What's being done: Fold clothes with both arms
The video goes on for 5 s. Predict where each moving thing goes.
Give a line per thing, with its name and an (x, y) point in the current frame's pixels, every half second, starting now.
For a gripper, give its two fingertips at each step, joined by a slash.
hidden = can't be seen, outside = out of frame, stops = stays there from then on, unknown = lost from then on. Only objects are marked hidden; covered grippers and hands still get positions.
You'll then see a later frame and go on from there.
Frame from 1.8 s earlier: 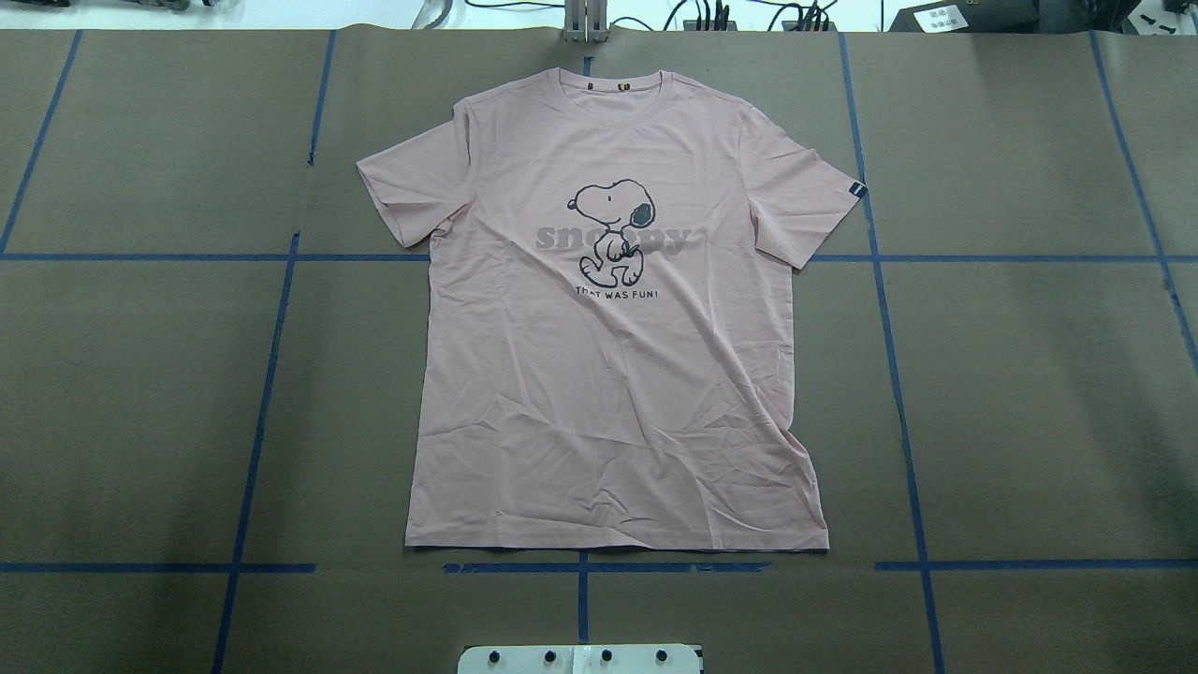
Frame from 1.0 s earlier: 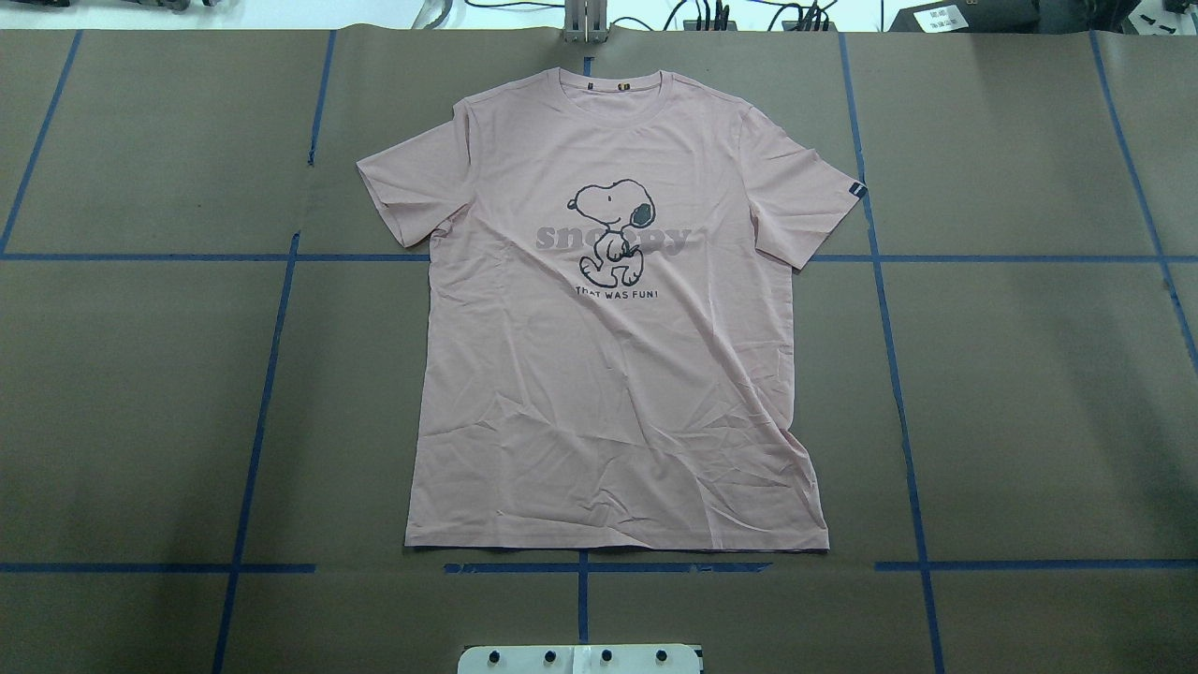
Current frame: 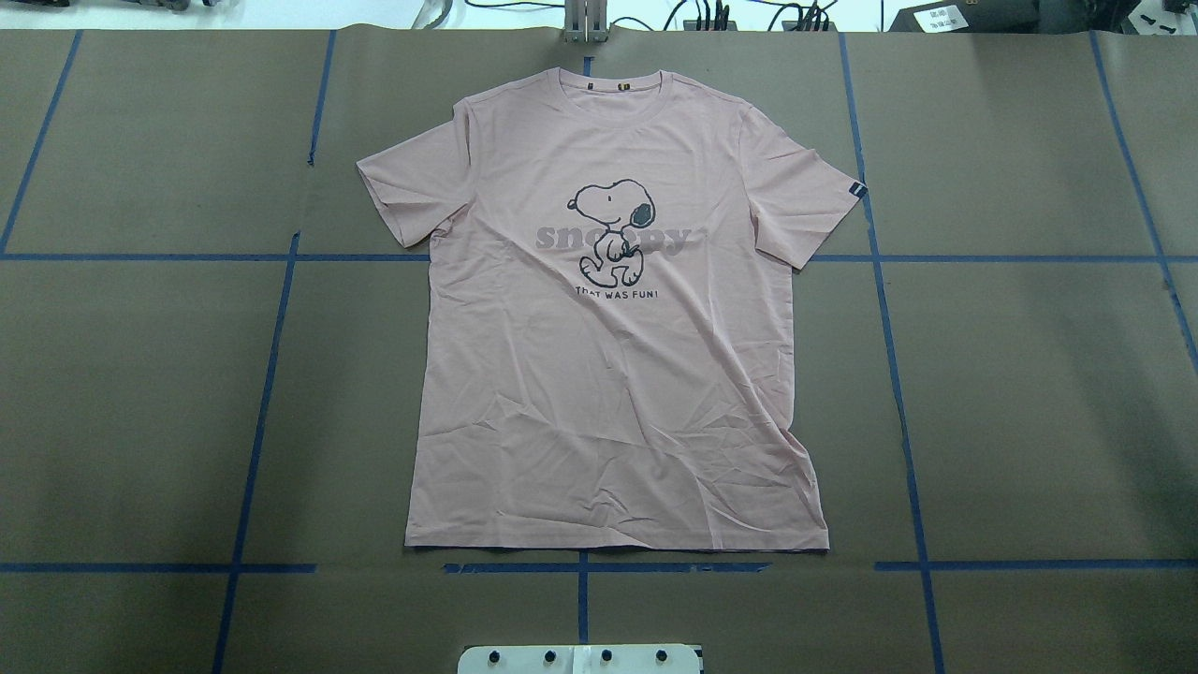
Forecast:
robot's right gripper: outside (1124, 204)/(1188, 193) (952, 149)/(1013, 155) (858, 155)/(914, 169) (843, 176)/(895, 189) (842, 184)/(887, 194) (845, 183)/(878, 190) (853, 185)/(871, 189) (849, 177)/(850, 177) (780, 181)/(781, 181) (734, 171)/(735, 171)

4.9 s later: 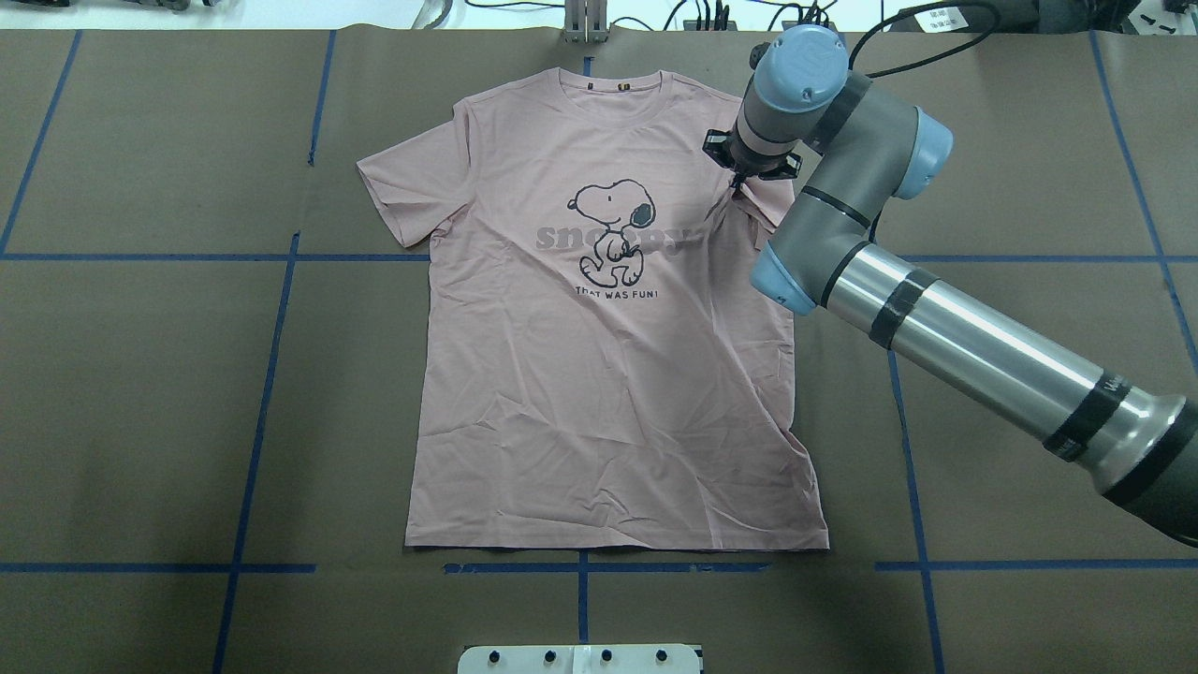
robot's left gripper: outside outside outside outside outside (147, 172)/(209, 173) (254, 148)/(314, 142) (329, 152)/(375, 149) (347, 161)/(385, 160) (350, 168)/(384, 167) (355, 170)/(377, 169)
robot's right gripper: (739, 176)/(740, 176) (729, 158)/(730, 159) (736, 147)/(736, 147) (711, 131)/(744, 141) (712, 107)/(774, 128) (820, 105)/(882, 132) (911, 133)/(974, 156) (951, 164)/(1015, 187) stops

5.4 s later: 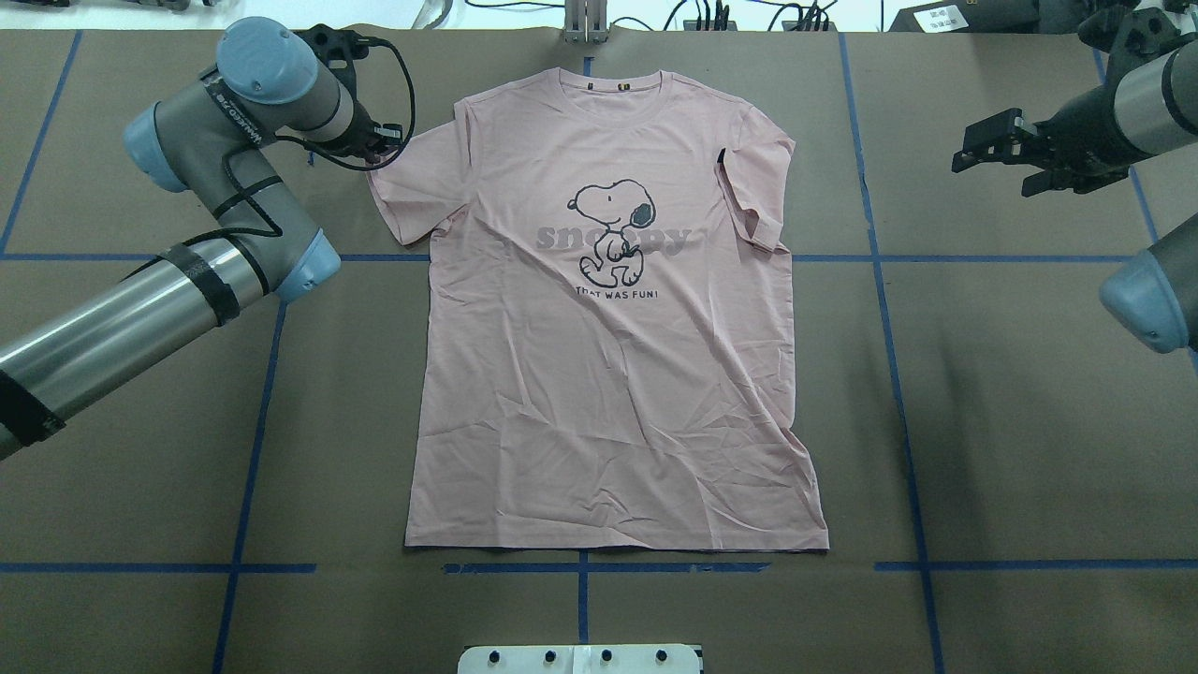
robot's left gripper: (379, 158)/(379, 158) (418, 143)/(419, 143) (485, 156)/(486, 156) (497, 141)/(498, 141) (494, 136)/(494, 136) (523, 167)/(527, 166) (513, 170)/(549, 160) (431, 230)/(467, 221) (402, 247)/(439, 238) stops
robot's right gripper: (955, 166)/(1020, 188) (952, 163)/(1016, 185) (949, 161)/(1013, 183) (941, 153)/(1006, 175) (938, 149)/(1003, 171) (940, 151)/(1005, 173) (878, 156)/(941, 187) (748, 305)/(810, 345) (726, 451)/(780, 491) (770, 494)/(818, 529) (787, 511)/(834, 545)

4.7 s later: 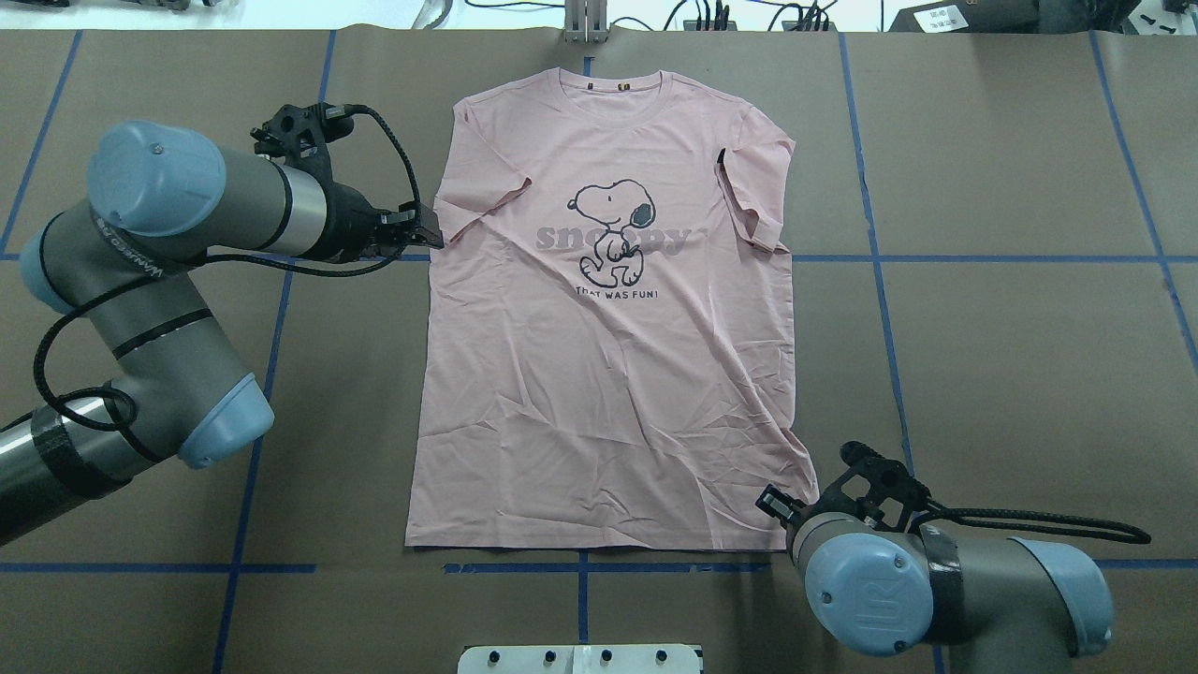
robot's left gripper: (403, 249)/(442, 239) (403, 250)/(442, 241) (404, 252)/(443, 242) (406, 251)/(446, 241) (399, 258)/(439, 244) (398, 391)/(442, 374) (414, 503)/(459, 485) (397, 532)/(442, 515) (393, 546)/(436, 531) (399, 552)/(439, 538) (407, 551)/(435, 541)
robot's right gripper: (782, 503)/(829, 537) (789, 514)/(834, 546) (796, 519)/(827, 541) (808, 527)/(813, 531) stops

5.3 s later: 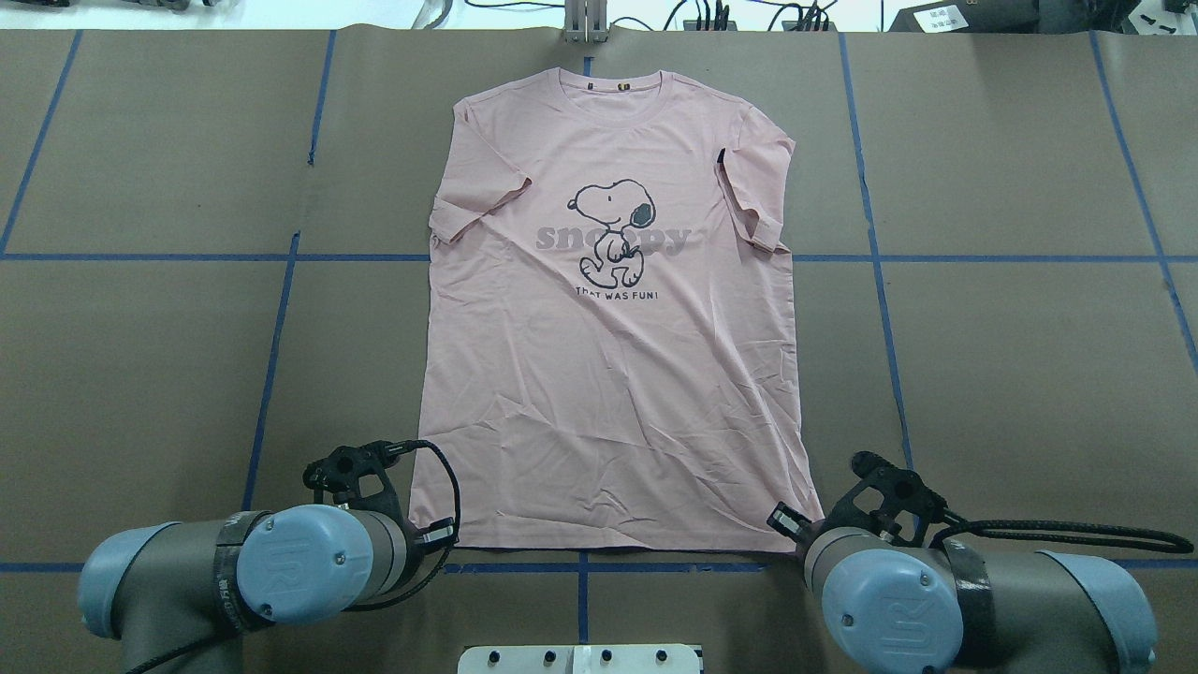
pink Snoopy T-shirt: (612, 318) (613, 345) (614, 372) (612, 340) (612, 282) (610, 254) stops
robot's left gripper: (419, 547)/(427, 545) (423, 556)/(424, 555) (413, 621)/(414, 621) (419, 466)/(419, 465) (424, 293)/(425, 293) (421, 193)/(422, 193) (439, 162)/(439, 162) (438, 162)/(439, 162) (429, 165)/(432, 164) (426, 162)/(440, 157) (423, 162)/(440, 156)
robot's right gripper: (812, 534)/(813, 535) (812, 545)/(813, 546) (841, 571)/(842, 572) (808, 435)/(809, 436) (800, 265)/(801, 265) (792, 171)/(793, 171) (785, 160)/(786, 160) (783, 161)/(785, 162) (759, 147)/(791, 158) (793, 196)/(834, 215) (783, 294)/(827, 323)

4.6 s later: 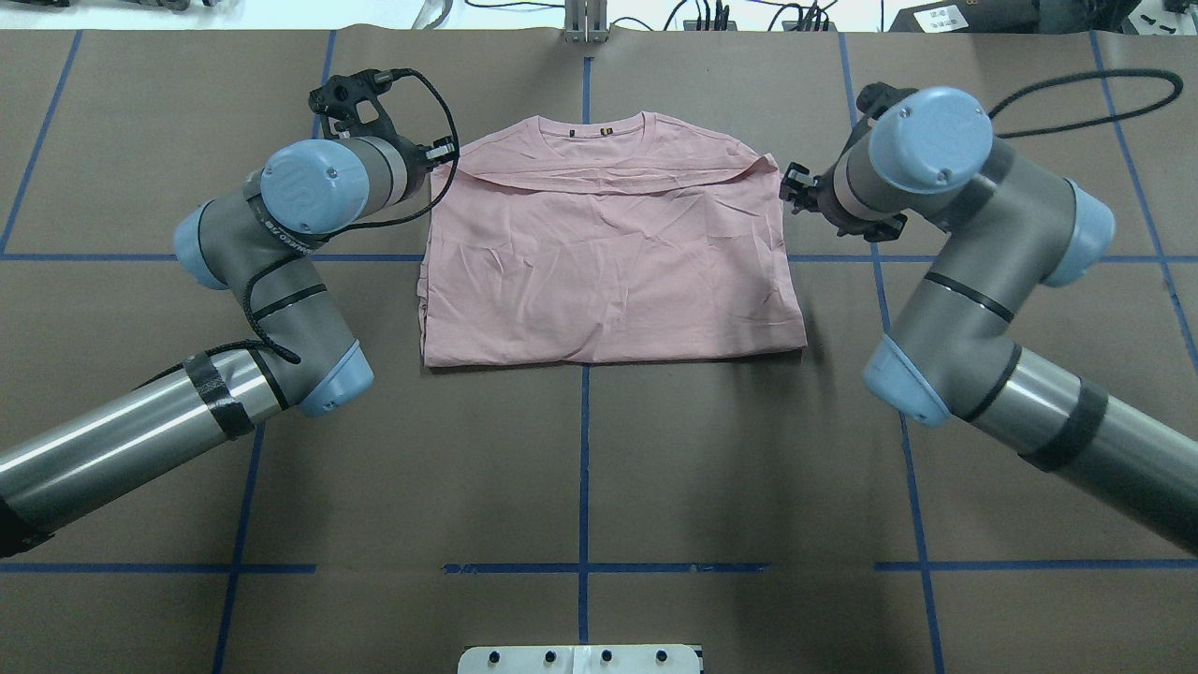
pink Snoopy T-shirt: (606, 245) (606, 245) (606, 245) (606, 245) (608, 246) (618, 255) (695, 375) (727, 431) (731, 446) stops
robot's left gripper: (425, 162)/(440, 156) (423, 162)/(440, 156) (424, 163)/(440, 157) (422, 164)/(439, 158) (419, 166)/(435, 160) (418, 167)/(434, 161) (444, 185)/(461, 179) (453, 243)/(469, 235) (454, 365)/(491, 345) (464, 460)/(510, 435) (468, 463)/(509, 441)
robot's right gripper: (797, 216)/(839, 236) (779, 303)/(823, 332) (771, 324)/(817, 353) (776, 329)/(817, 356) (794, 342)/(796, 343) (815, 362)/(816, 363) (859, 529)/(860, 529) (856, 655)/(888, 672) (796, 453)/(867, 511) (816, 305)/(876, 368) (823, 292)/(882, 356)

